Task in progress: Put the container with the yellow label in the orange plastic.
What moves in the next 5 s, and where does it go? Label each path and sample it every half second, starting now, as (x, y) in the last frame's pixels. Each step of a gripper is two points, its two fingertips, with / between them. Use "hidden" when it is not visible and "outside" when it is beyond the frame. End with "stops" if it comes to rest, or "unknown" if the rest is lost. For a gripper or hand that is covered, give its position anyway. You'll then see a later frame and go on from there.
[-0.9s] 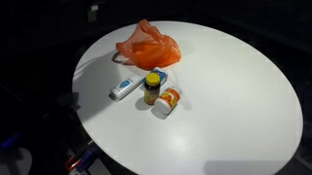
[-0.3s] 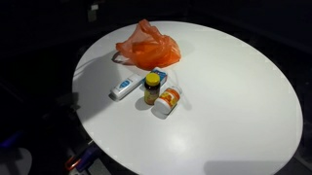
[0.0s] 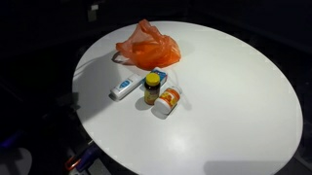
dark bottle with yellow cap and label: (152, 89) (152, 89) (152, 89) (152, 89) (152, 89) (152, 89) (152, 89) (152, 89) (152, 89) (155, 75) (156, 51)
black robot gripper: (64, 5)/(93, 21) (69, 7)/(97, 23) (96, 12)/(124, 26) (109, 20)/(136, 33) (123, 28)/(147, 40) (135, 36)/(158, 47) (136, 50)/(157, 64) (140, 62)/(159, 76) (145, 71)/(159, 81) (150, 59)/(161, 67) (149, 33)/(162, 40)

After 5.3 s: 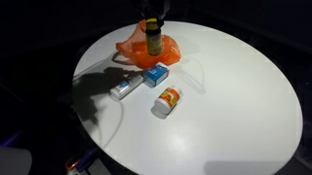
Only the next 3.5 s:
dark bottle with yellow cap and label: (154, 37) (146, 26) (145, 29) (143, 32) (144, 40) (144, 47) stops
black robot gripper: (147, 19)/(159, 25) (138, 9)/(151, 14) (137, 13)/(149, 18) (136, 18)/(148, 22) (138, 27)/(149, 31) (136, 31)/(150, 36) (130, 21)/(152, 27) (125, 12)/(147, 18)

